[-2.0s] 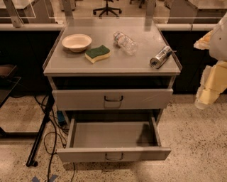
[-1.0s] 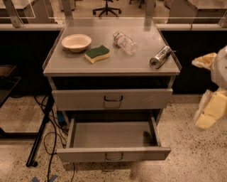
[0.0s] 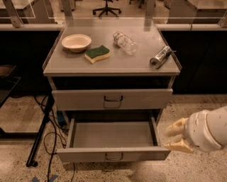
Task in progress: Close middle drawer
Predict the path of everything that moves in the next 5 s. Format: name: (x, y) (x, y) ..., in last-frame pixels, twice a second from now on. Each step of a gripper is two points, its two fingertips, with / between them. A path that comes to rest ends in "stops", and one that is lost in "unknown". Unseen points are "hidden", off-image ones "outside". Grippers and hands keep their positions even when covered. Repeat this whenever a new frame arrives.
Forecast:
robot gripper: (165, 133)/(164, 145) (164, 137)/(163, 145) (162, 139)/(162, 145) (158, 139)/(158, 144) (154, 139)/(154, 141) (150, 142)/(150, 145) (149, 143)/(149, 146) (145, 150)/(145, 154) (141, 162)/(141, 165) (139, 163)/(139, 166) (138, 163)/(138, 166)

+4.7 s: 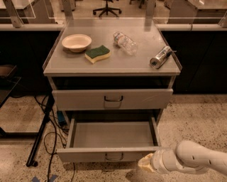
gray middle drawer: (113, 139) (113, 139) (113, 139) (113, 139) (113, 138) (113, 136) (113, 133) (113, 128) (113, 125) (113, 123) (113, 120)
robot gripper: (138, 162)/(138, 165) (137, 163)/(137, 166) (137, 163)/(137, 166) (139, 159)/(135, 170) (139, 155)/(134, 170) (138, 151)/(133, 166) (137, 148)/(132, 163) (140, 140)/(134, 159) (141, 136)/(133, 161) (137, 135)/(130, 156) (130, 134)/(127, 144)

